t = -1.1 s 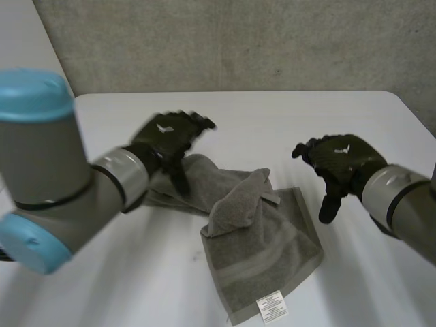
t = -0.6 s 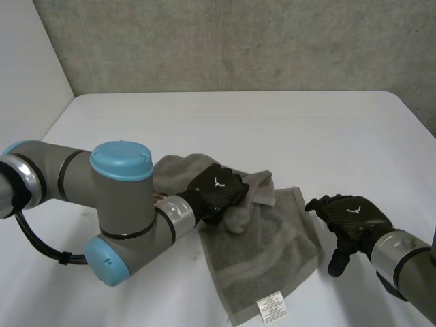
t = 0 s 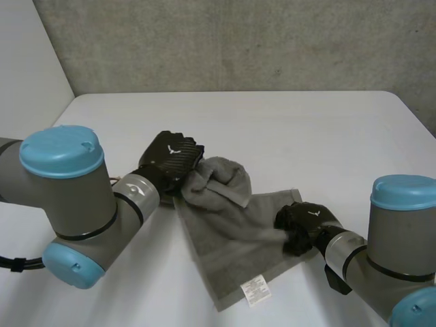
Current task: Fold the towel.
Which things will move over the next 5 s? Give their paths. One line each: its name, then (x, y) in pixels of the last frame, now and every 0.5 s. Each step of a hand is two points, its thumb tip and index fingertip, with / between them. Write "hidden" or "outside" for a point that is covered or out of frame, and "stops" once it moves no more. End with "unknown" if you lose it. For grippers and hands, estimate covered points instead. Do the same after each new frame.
gray towel: (230, 225) (226, 193) (240, 219) (235, 235) (225, 224) (215, 207) (204, 198) (206, 199) (202, 197) (209, 199) (220, 185)
left robot hand: (181, 187)/(201, 153) (187, 238)/(200, 204) (198, 231)/(209, 167) (190, 238)/(225, 181) (178, 208)/(210, 162) (167, 168)/(185, 131) (130, 152)/(138, 120) (109, 178)/(118, 149) (109, 190)/(118, 159) (109, 223)/(124, 195) (125, 180)/(138, 154)
right robot hand: (290, 250)/(278, 225) (304, 149)/(294, 133) (313, 166)/(295, 116) (332, 227)/(308, 176) (334, 246)/(309, 197) (331, 251)/(306, 202) (302, 264)/(277, 215) (258, 279)/(231, 234) (265, 225)/(247, 191) (322, 193)/(307, 174) (347, 144)/(333, 128)

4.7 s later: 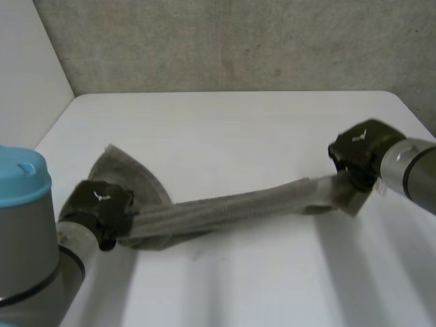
gray towel: (215, 201) (223, 174) (234, 188) (245, 202) (250, 201) (250, 202) (251, 201) (251, 200) (251, 200) (252, 198) (252, 196)
left robot hand: (109, 245)/(128, 219) (136, 136)/(144, 110) (152, 199)/(161, 150) (168, 261)/(178, 189) (137, 263)/(156, 195) (128, 254)/(148, 203) (130, 236)/(143, 208) (132, 232)/(144, 209) (136, 233)/(147, 210) (135, 225)/(146, 203) (131, 213)/(144, 189)
right robot hand: (358, 187)/(341, 172) (339, 116)/(327, 99) (352, 163)/(340, 146) (365, 210)/(352, 194) (382, 199)/(371, 182) (383, 200)/(373, 184) (380, 205)/(369, 188) (379, 207)/(368, 191) (378, 209)/(367, 193) stops

